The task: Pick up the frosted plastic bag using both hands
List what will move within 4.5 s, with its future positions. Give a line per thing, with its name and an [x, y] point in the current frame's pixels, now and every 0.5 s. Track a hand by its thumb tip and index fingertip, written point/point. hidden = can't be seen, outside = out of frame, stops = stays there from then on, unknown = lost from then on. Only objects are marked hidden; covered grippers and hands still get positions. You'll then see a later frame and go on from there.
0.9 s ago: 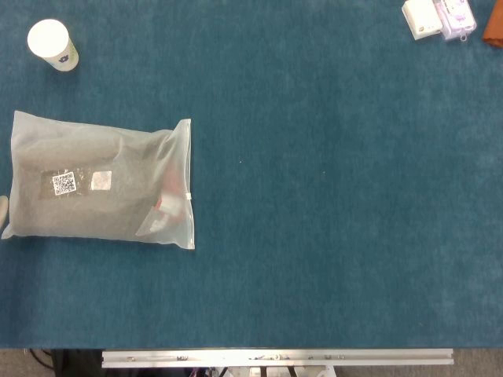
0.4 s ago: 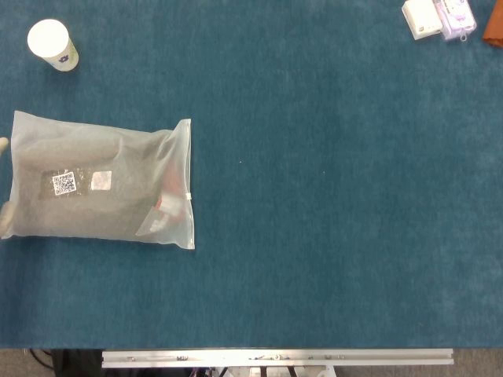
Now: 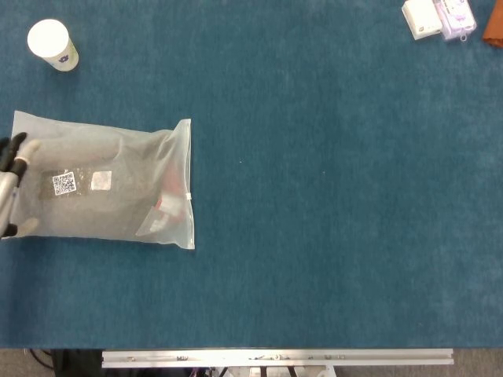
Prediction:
frosted plastic bag: [105, 181] [105, 181] [108, 179] [115, 174] [106, 162] [133, 161] [182, 177] [216, 186] [219, 190] [217, 194]
left robot hand: [36, 221]/[38, 143] [63, 225]/[75, 152] [79, 218]/[93, 151] [91, 203]/[97, 149] [92, 191]/[83, 149] [118, 196]/[112, 148] [161, 208]/[158, 155] [190, 213]/[188, 156] [194, 220]/[192, 160] [199, 225]/[196, 165]
right robot hand: outside outside outside outside outside outside outside [331, 208]/[276, 168] [299, 202]/[251, 164] [280, 197]/[251, 166]

